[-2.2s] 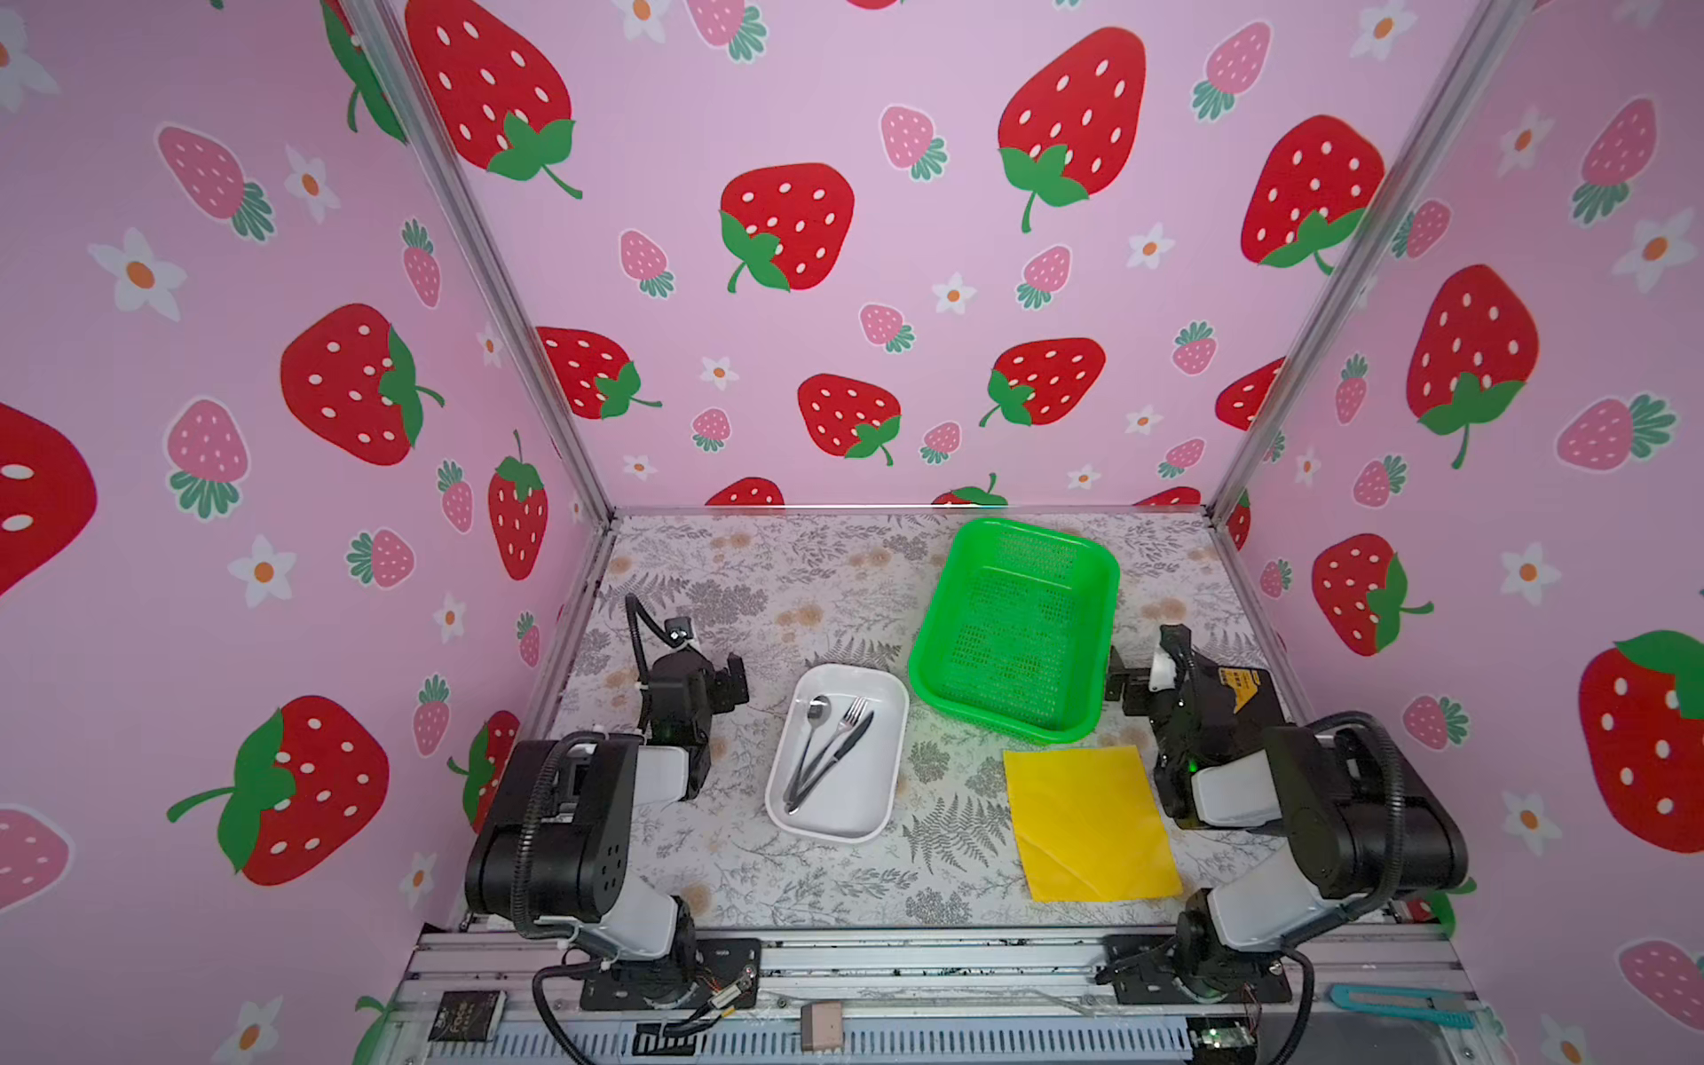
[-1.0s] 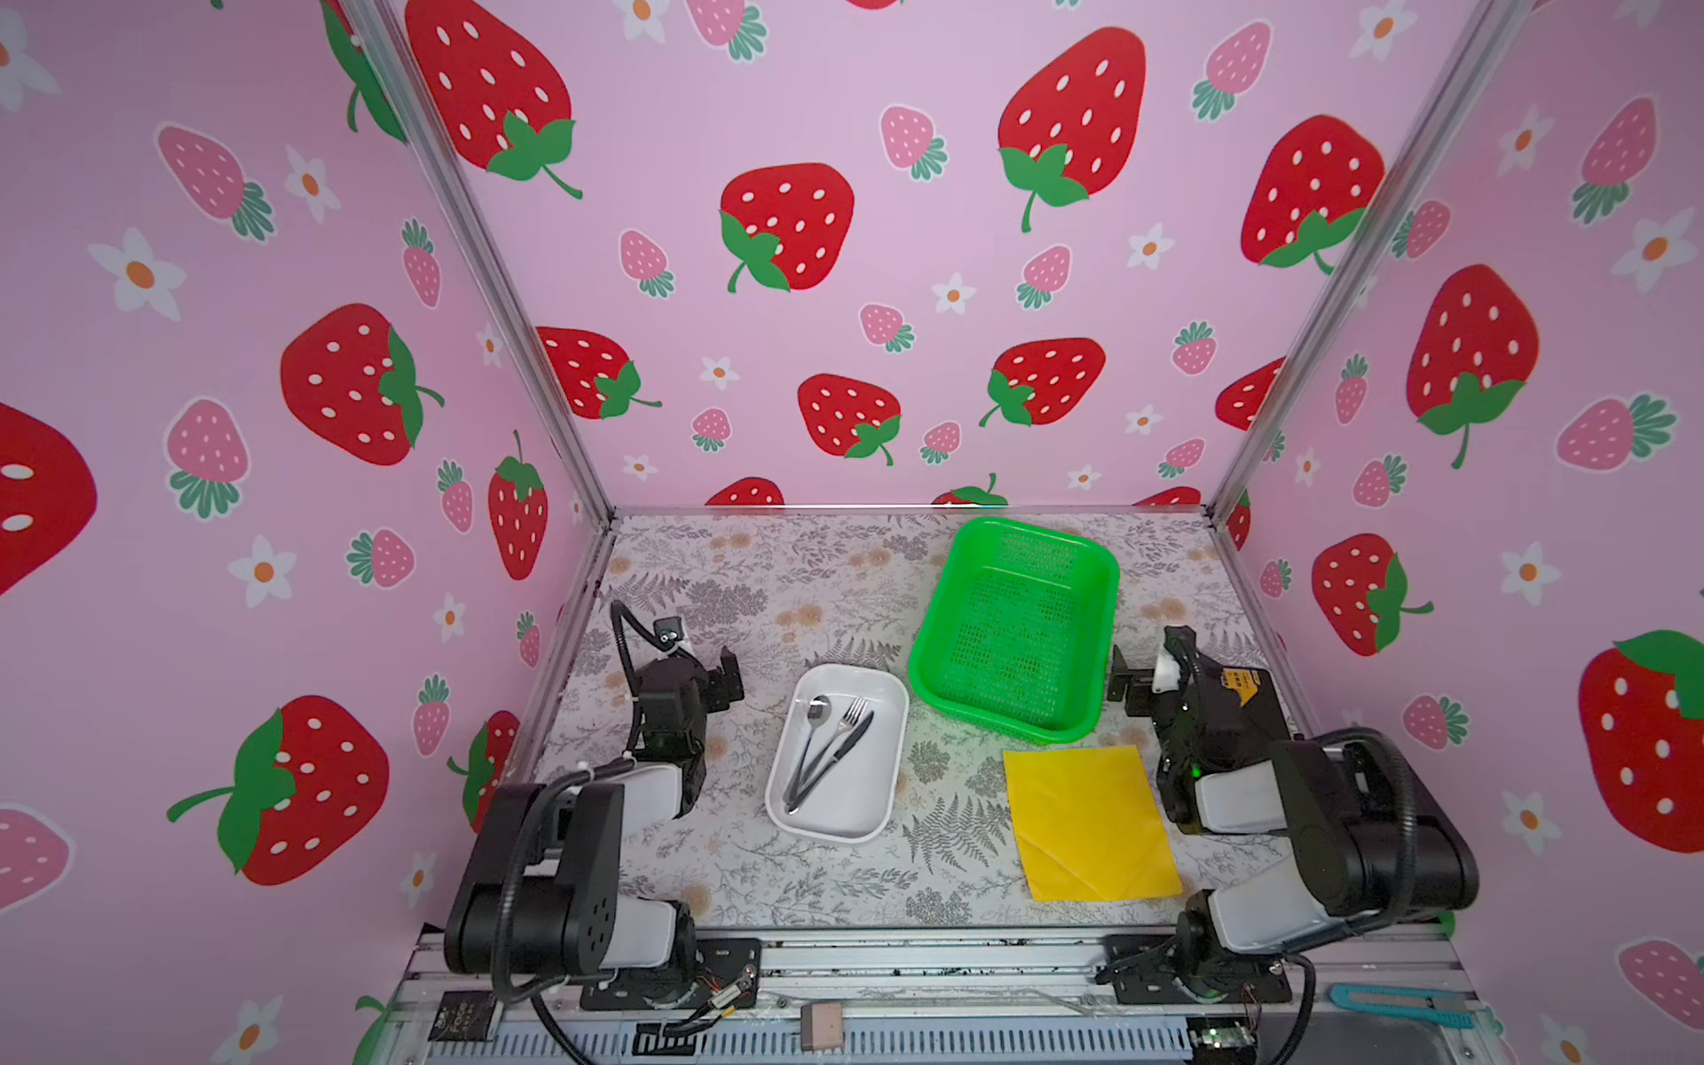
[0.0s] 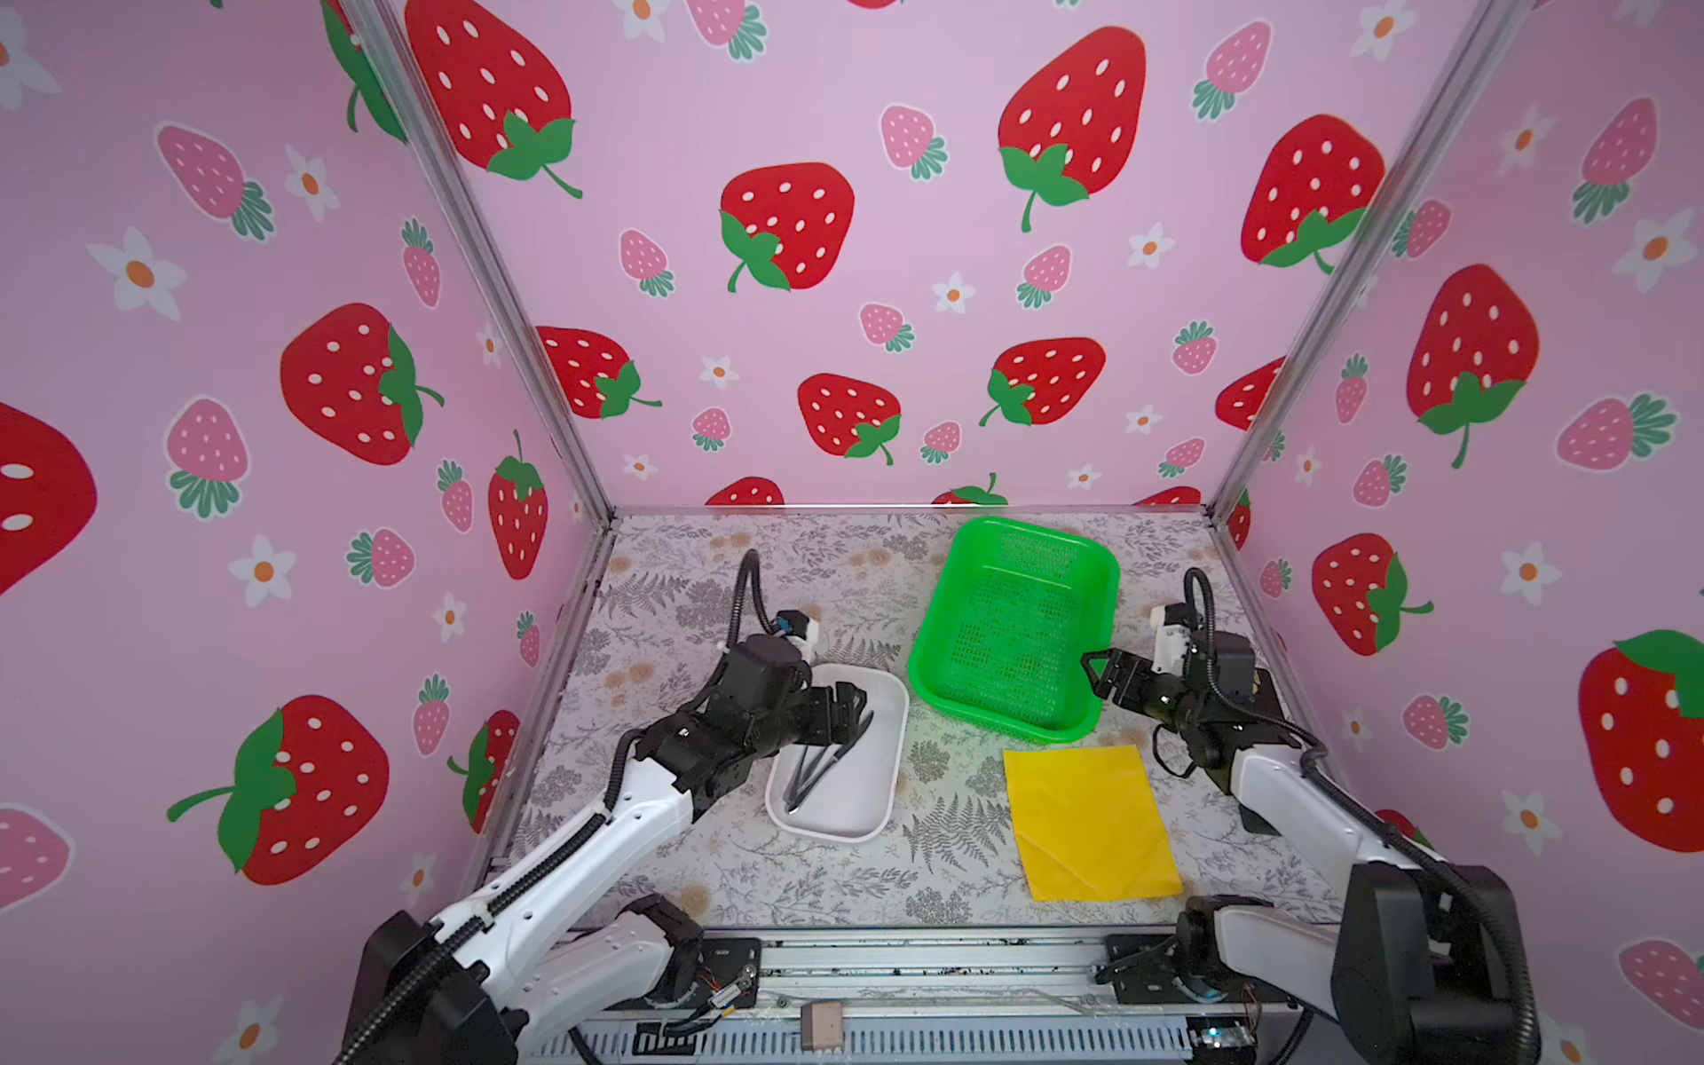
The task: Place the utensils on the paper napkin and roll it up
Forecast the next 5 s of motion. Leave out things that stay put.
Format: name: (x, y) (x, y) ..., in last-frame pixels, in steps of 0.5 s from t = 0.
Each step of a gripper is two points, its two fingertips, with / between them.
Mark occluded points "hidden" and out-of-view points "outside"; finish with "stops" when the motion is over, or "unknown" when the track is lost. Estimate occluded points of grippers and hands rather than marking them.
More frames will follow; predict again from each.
green plastic basket: (1014, 628) (1020, 628) (996, 594) (978, 568) stops
white tray: (839, 751) (839, 751) (839, 751) (830, 749) (785, 738) stops
yellow paper napkin: (1089, 820) (1089, 820) (1089, 820) (1089, 820) (1089, 820) (1073, 817) (1040, 805) (1006, 793) (985, 786) (972, 783) (960, 780)
metal spoon: (804, 745) hidden hidden (797, 743) (759, 730) hidden hidden (751, 727) stops
metal fork: (825, 748) hidden hidden hidden hidden hidden hidden (775, 730) stops
metal knife: (831, 759) hidden hidden (831, 759) hidden hidden hidden (775, 743) stops
left gripper: (836, 682)/(863, 724) (926, 753)/(903, 801) (932, 755)/(908, 801) (926, 754)/(903, 799) (868, 743)/(849, 788) (855, 730)/(844, 772) (891, 756)/(882, 793) (928, 783)/(919, 814) (931, 791)/(924, 818) (912, 788)/(906, 810) (897, 784)/(891, 803)
right gripper: (1084, 666)/(1118, 650) (1086, 660)/(1105, 644) (1064, 623)/(1080, 606) (1053, 612)/(1068, 593) (1084, 706)/(1108, 684) (1038, 772)/(1049, 753) (1036, 775)/(1046, 757) (1034, 779)/(1042, 760) (1023, 782)/(1032, 764) (1006, 785)/(1016, 769) (992, 788)/(1003, 772)

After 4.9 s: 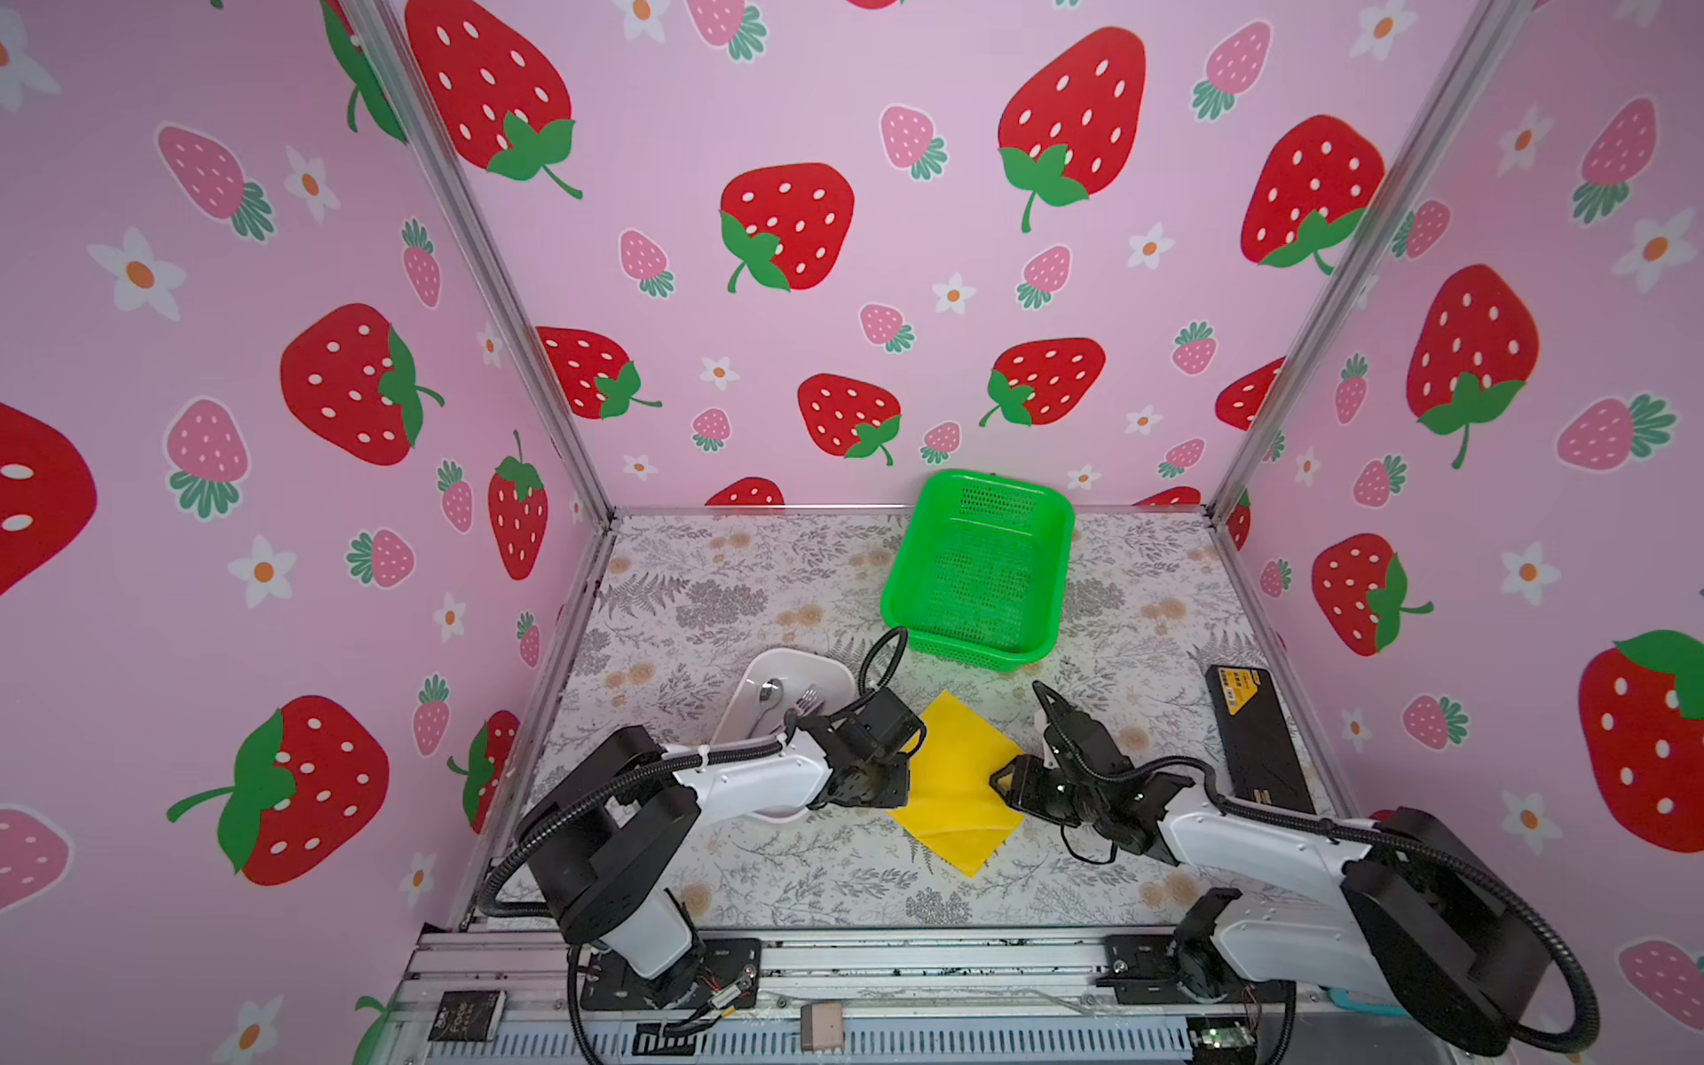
left gripper: (897, 785)/(892, 804) (897, 780)/(889, 799) (860, 741)/(853, 778) (796, 708)/(804, 748) (771, 698)/(790, 727) (767, 704)/(789, 732) (759, 717)/(790, 732) (749, 718)/(789, 721) (753, 712)/(793, 714) (752, 718)/(790, 721) (743, 728)/(780, 731)
right gripper: (993, 788)/(1004, 772) (988, 785)/(1001, 769) (958, 822)/(976, 798) (957, 814)/(972, 789) (1011, 744)/(1009, 715) (1027, 728)/(1027, 698) stops

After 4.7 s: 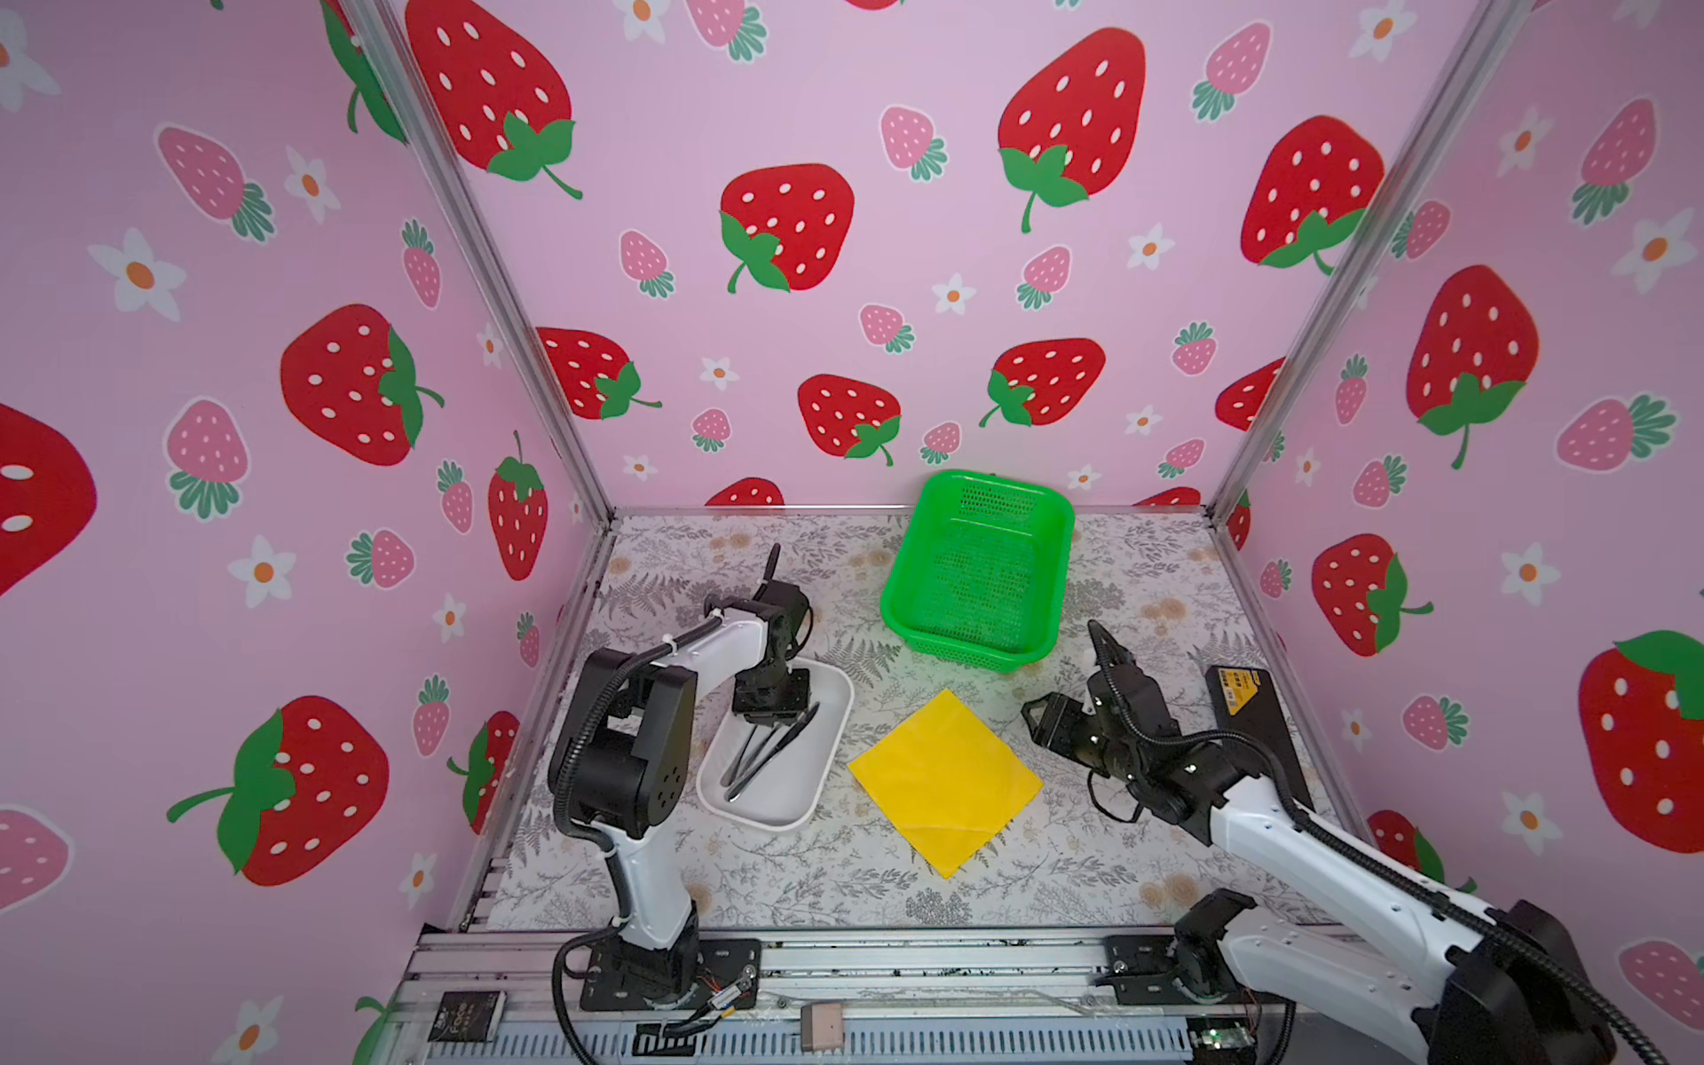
metal fork: (770, 738) (764, 751) (762, 753) (760, 753) (766, 750) (775, 745) (776, 745) (777, 747) (788, 753) (855, 749) (932, 765)
left gripper: (751, 722)/(788, 724) (737, 732)/(775, 735) (732, 744)/(770, 744) (733, 751)/(769, 747) (744, 750)/(778, 744) (751, 747)/(785, 742) (753, 744)/(788, 739) (760, 743)/(788, 739) (780, 744)/(794, 744) (849, 736)/(862, 736) (927, 755)/(940, 755)

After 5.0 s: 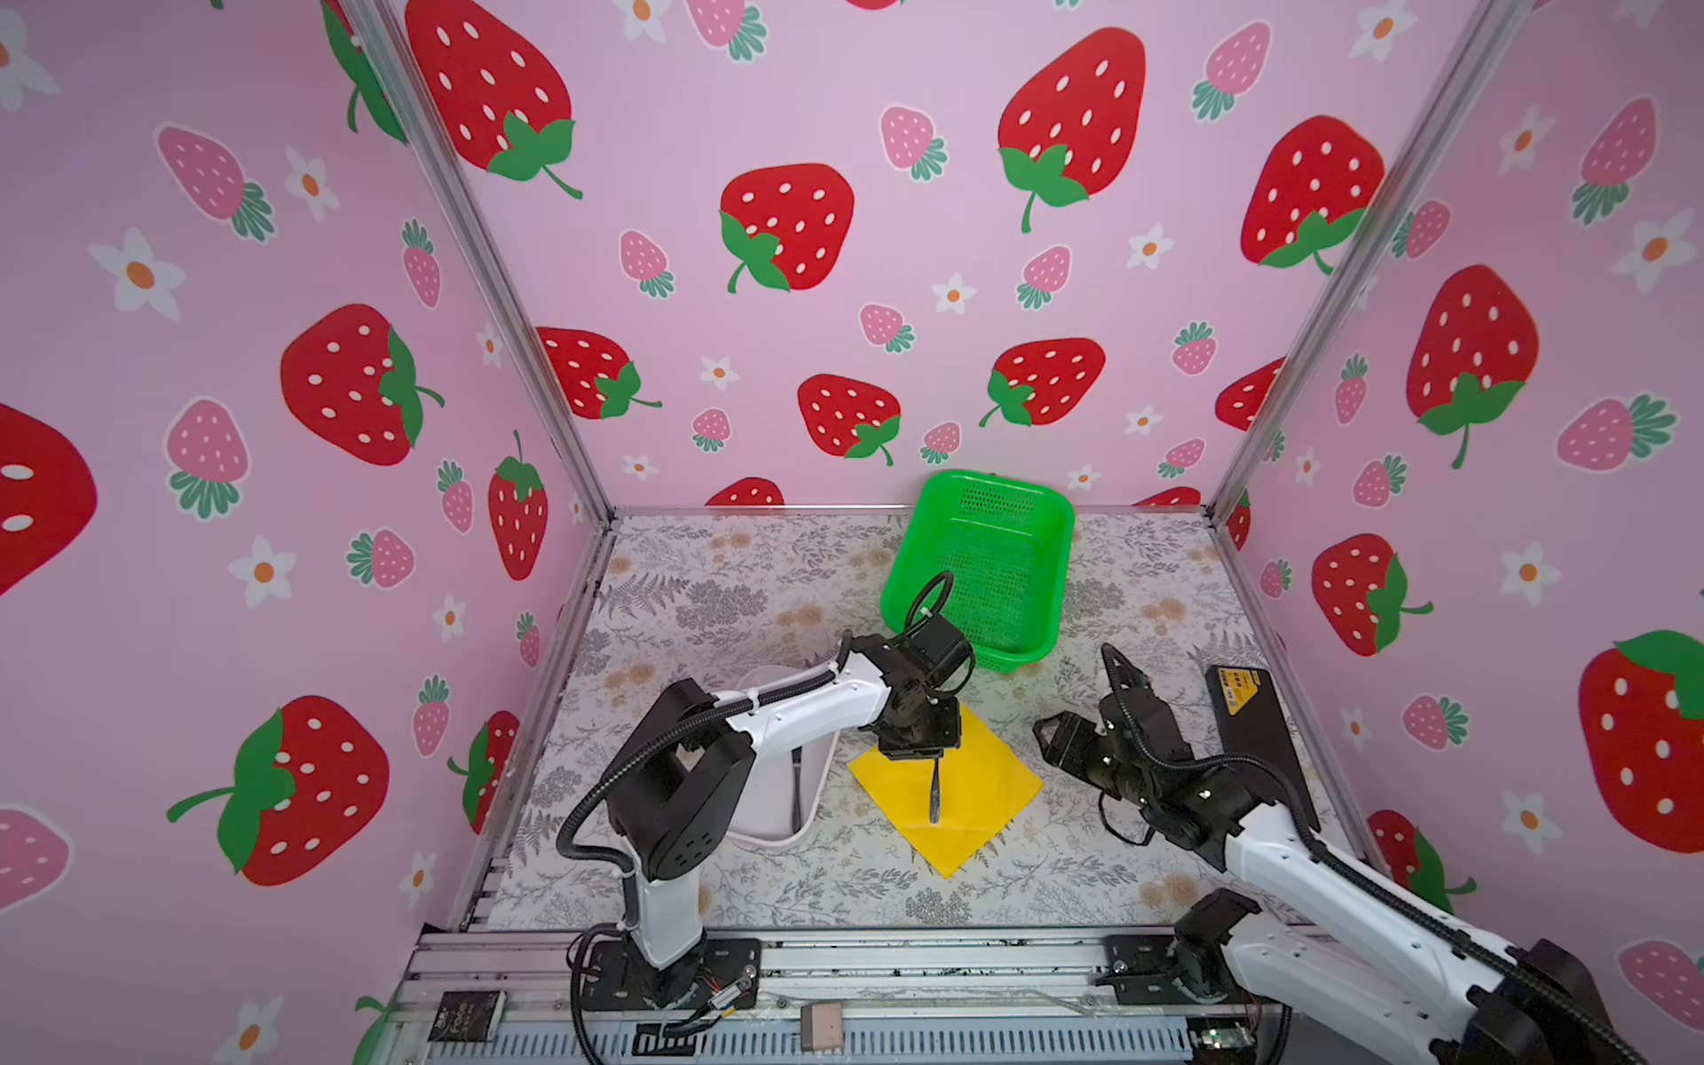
left gripper: (932, 756)/(945, 756) (953, 756)/(967, 756) (958, 756)/(971, 756) (946, 746)/(963, 745) (930, 734)/(951, 732) (871, 735)/(898, 731) (763, 753)/(796, 746) (725, 755)/(760, 747) stops
right gripper: (1044, 753)/(1038, 724) (1049, 759)/(1044, 730) (1047, 759)/(1041, 730) (1042, 758)/(1035, 728) (1036, 757)/(1027, 725) (991, 757)/(979, 725) (901, 758)/(886, 726) (856, 768)/(839, 738) stops

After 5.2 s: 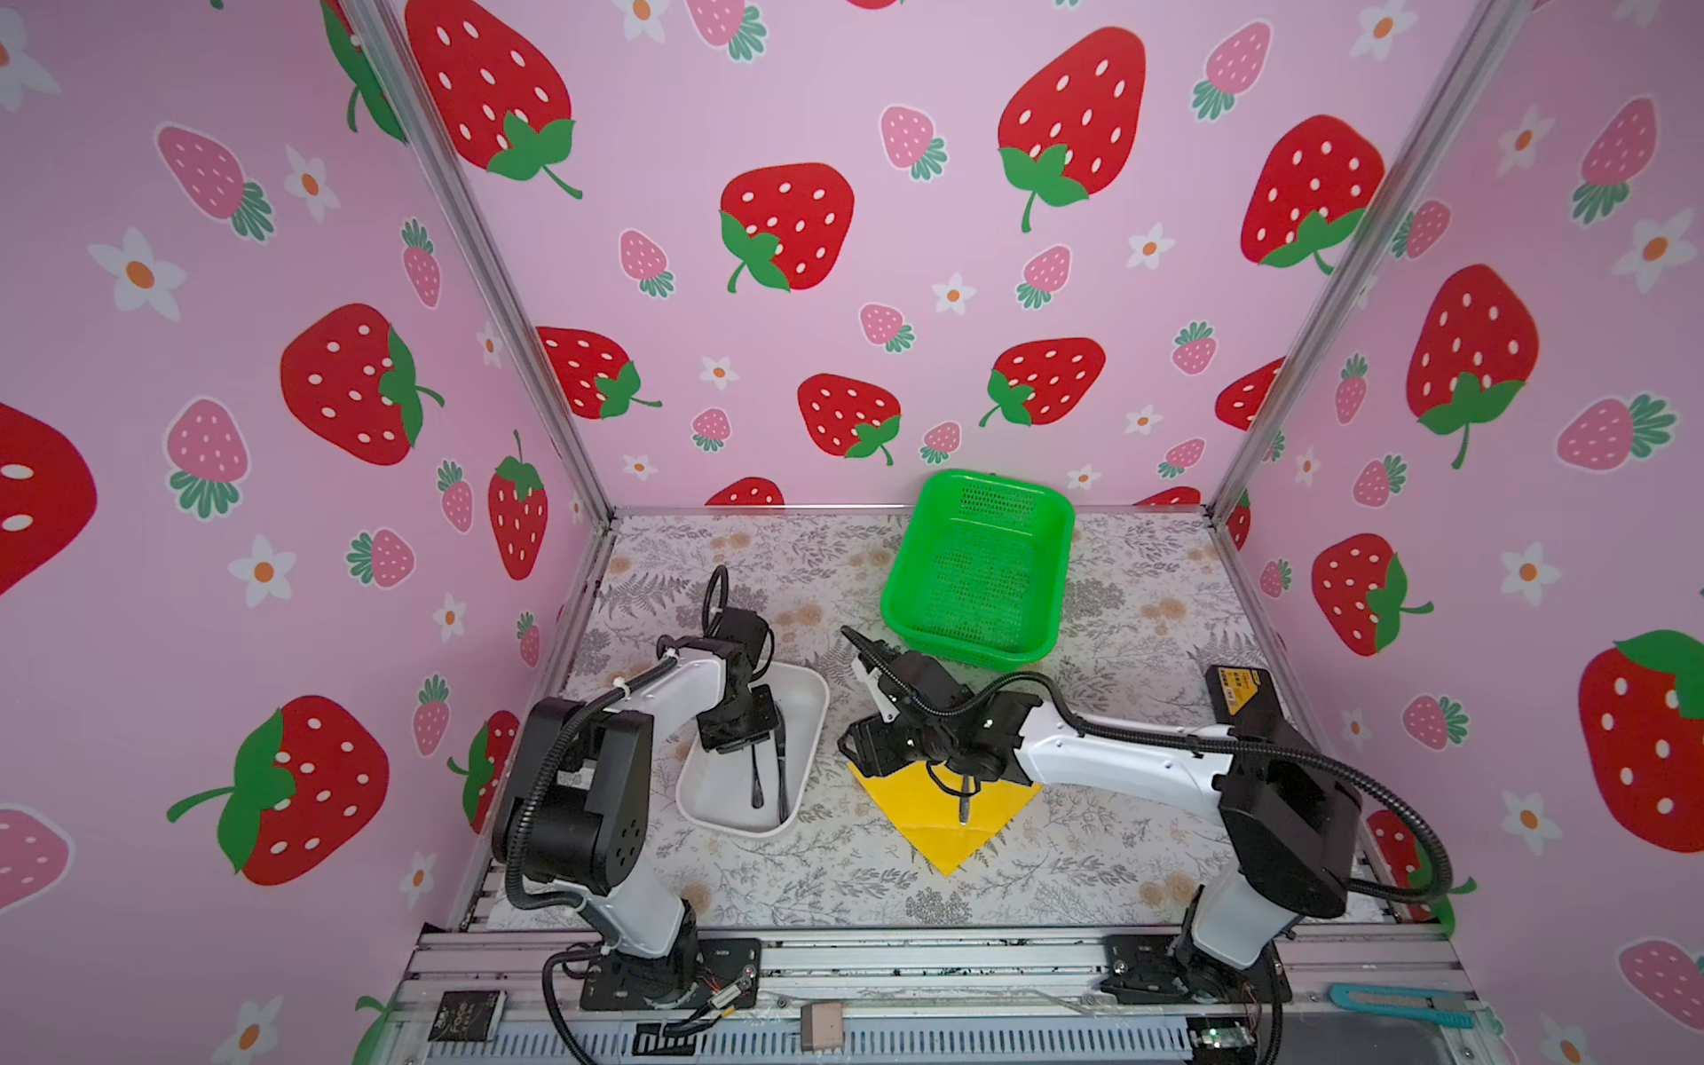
left gripper: (735, 748)/(759, 743) (737, 745)/(759, 740) (737, 745)/(759, 740) (737, 745)/(759, 740) (737, 744)/(760, 739) (737, 744)/(762, 739) (737, 747)/(764, 742) (739, 752)/(765, 746) (741, 760)/(767, 755) (744, 775)/(768, 770) (748, 780)/(770, 775)

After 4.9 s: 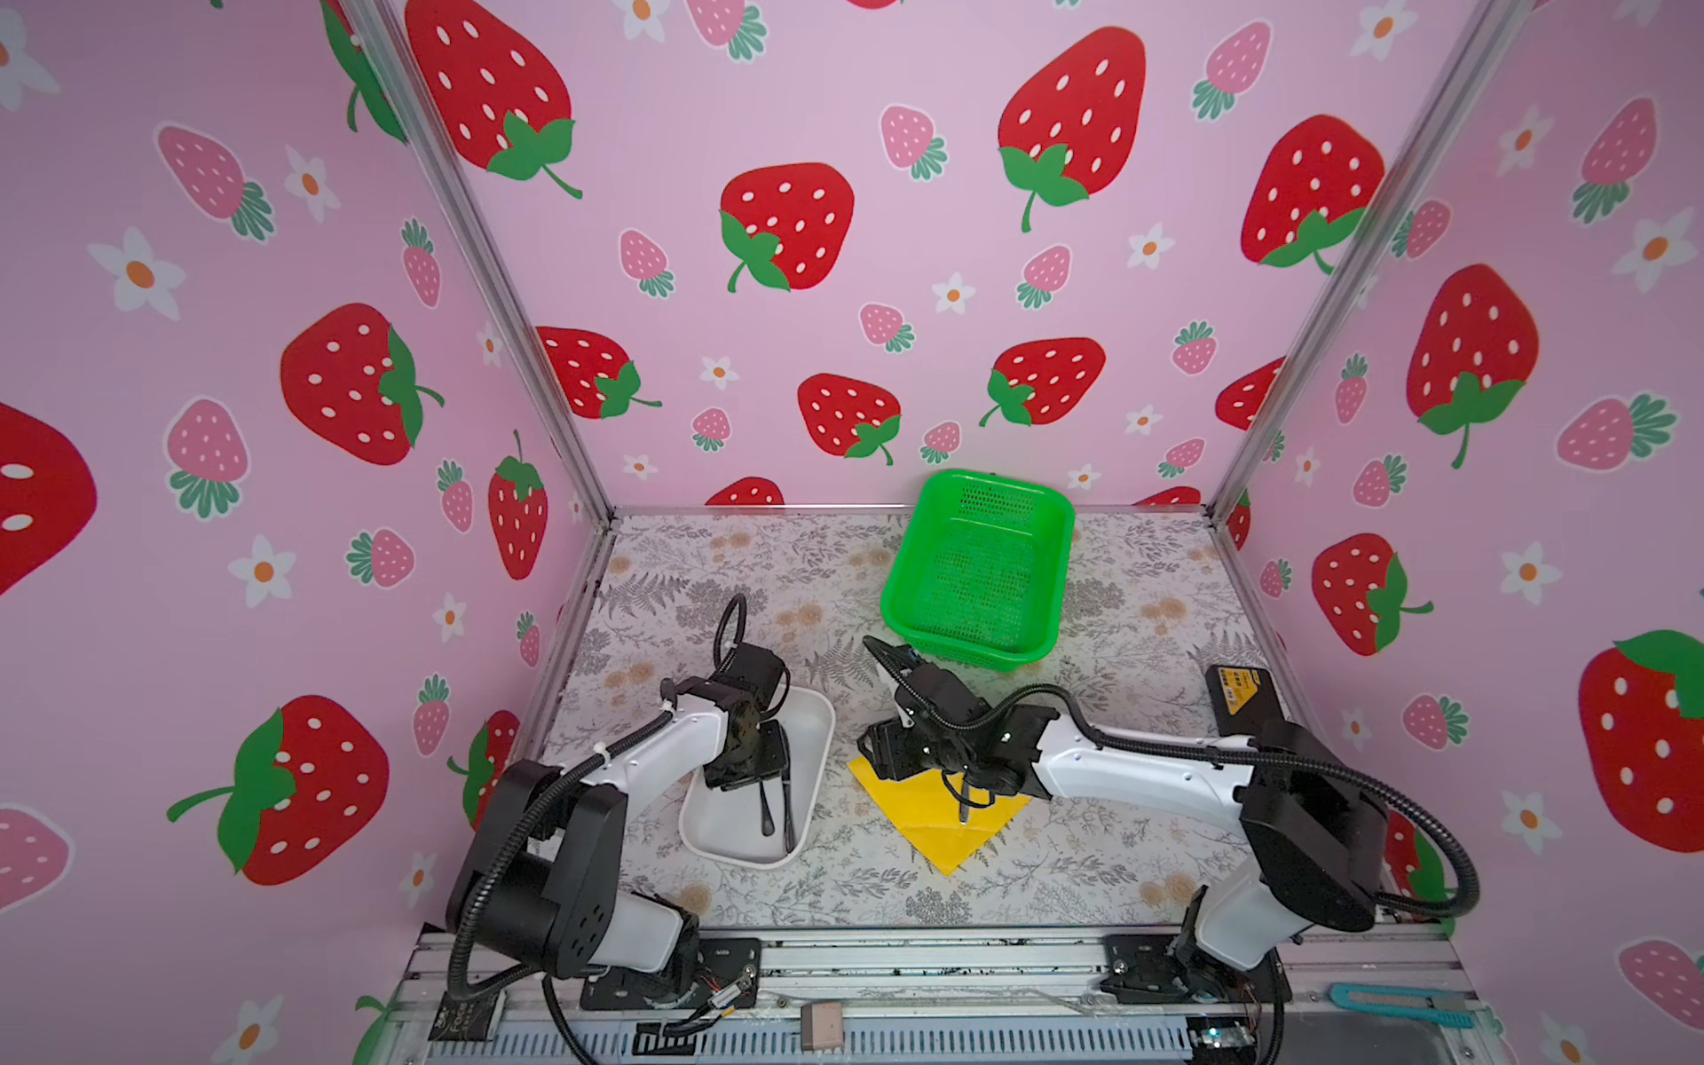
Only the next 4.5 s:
metal spoon: (762, 783) (764, 781) (762, 782) (805, 753) (910, 772) (933, 777) (944, 770) stops
left gripper: (745, 783)/(770, 777) (754, 772)/(770, 769) (752, 769)/(766, 767) (798, 738)/(811, 737) (908, 754)/(921, 754) (928, 761)/(942, 761) (939, 757)/(953, 757) (942, 756)/(955, 756) (939, 756)/(958, 754) (922, 739)/(947, 734)
right gripper: (876, 775)/(857, 743) (878, 777)/(859, 745) (888, 770)/(870, 736) (954, 751)/(940, 713) (997, 765)/(983, 725) (993, 777)/(978, 737) (996, 782)/(982, 747) (994, 787)/(980, 754) (993, 788)/(980, 756) (989, 782)/(970, 742)

